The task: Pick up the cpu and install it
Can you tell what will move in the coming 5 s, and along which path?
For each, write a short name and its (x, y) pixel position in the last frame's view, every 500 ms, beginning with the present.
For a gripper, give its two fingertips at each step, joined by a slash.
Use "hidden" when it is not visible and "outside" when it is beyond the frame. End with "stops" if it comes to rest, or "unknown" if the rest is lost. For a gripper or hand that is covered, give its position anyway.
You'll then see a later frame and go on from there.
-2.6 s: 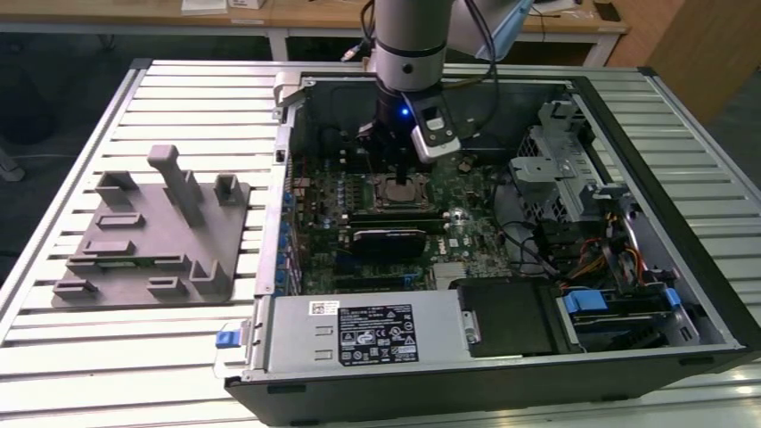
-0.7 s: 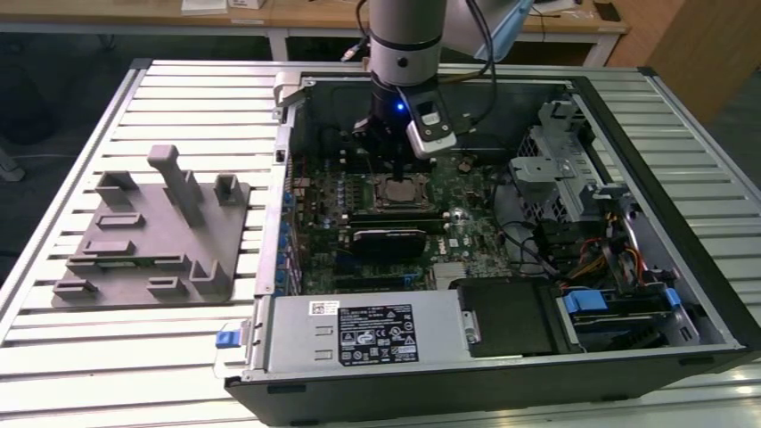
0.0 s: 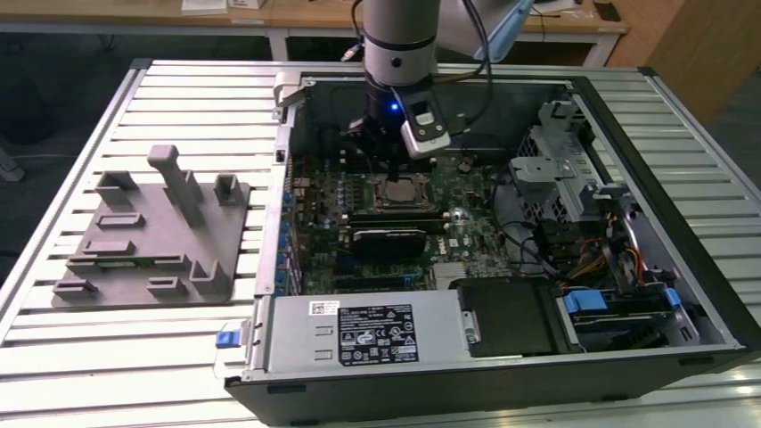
gripper: (394, 184)/(393, 184) (390, 184)/(390, 184) (387, 184)/(386, 184) (383, 184)/(383, 184) (380, 184)/(379, 184) (375, 184)/(375, 184) (370, 184)/(370, 184) (365, 184)/(365, 184) (365, 183)/(365, 183) stops

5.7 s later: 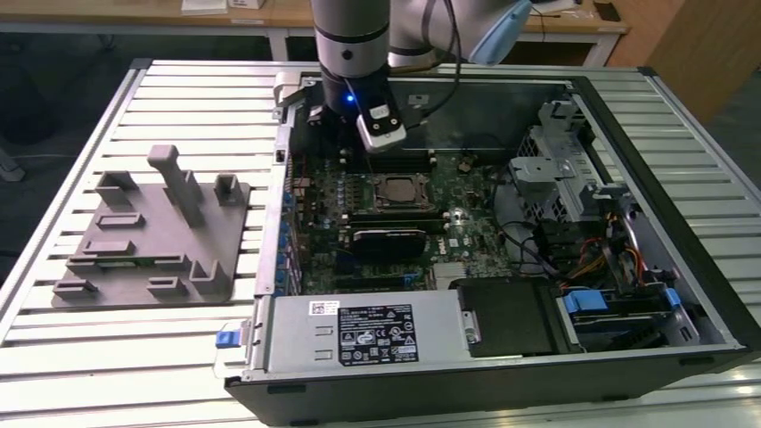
metal CPU socket lever: (370, 164) (370, 164) (370, 164) (370, 164) (371, 164) (374, 164) (381, 165) (389, 165) stops
gripper: (360, 170)/(360, 170) (358, 165)/(357, 165) (356, 160)/(355, 160) (355, 155)/(355, 155) (357, 155)/(356, 155) (365, 155)/(365, 155) (376, 155)/(375, 155) (386, 155)/(385, 155) (393, 156)/(393, 156) (396, 162)/(395, 162) (398, 164)/(398, 164)

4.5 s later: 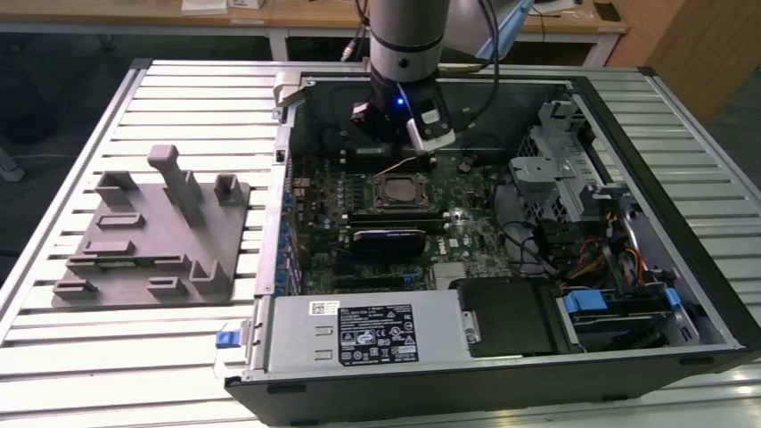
gripper: (396, 162)/(395, 162) (398, 164)/(398, 164) (400, 166)/(400, 166) (403, 167)/(402, 167) (405, 168)/(405, 168) stops

